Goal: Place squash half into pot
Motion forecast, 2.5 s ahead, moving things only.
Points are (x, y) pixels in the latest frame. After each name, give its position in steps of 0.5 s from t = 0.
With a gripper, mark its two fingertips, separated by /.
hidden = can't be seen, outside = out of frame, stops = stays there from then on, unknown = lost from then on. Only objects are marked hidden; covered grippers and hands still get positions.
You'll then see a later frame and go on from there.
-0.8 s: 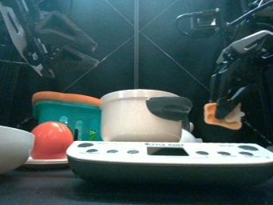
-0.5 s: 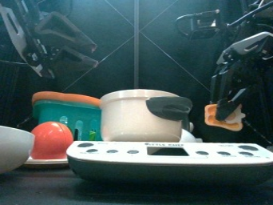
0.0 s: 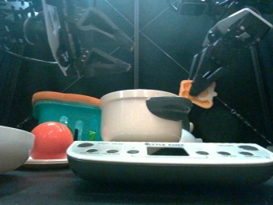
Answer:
orange squash half: (197, 93) (185, 76) (185, 77) (186, 77) (187, 80) (186, 81)
robot's left gripper: (122, 65)/(125, 39) (145, 75)/(152, 54) (152, 78)/(161, 58) (154, 76)/(161, 62) (154, 77)/(162, 62) (153, 79)/(160, 65)
robot's right gripper: (190, 83)/(186, 84) (183, 68)/(178, 71) (182, 69)/(177, 72) (182, 68)/(177, 72) (187, 73)/(178, 80) (190, 71)/(180, 78)

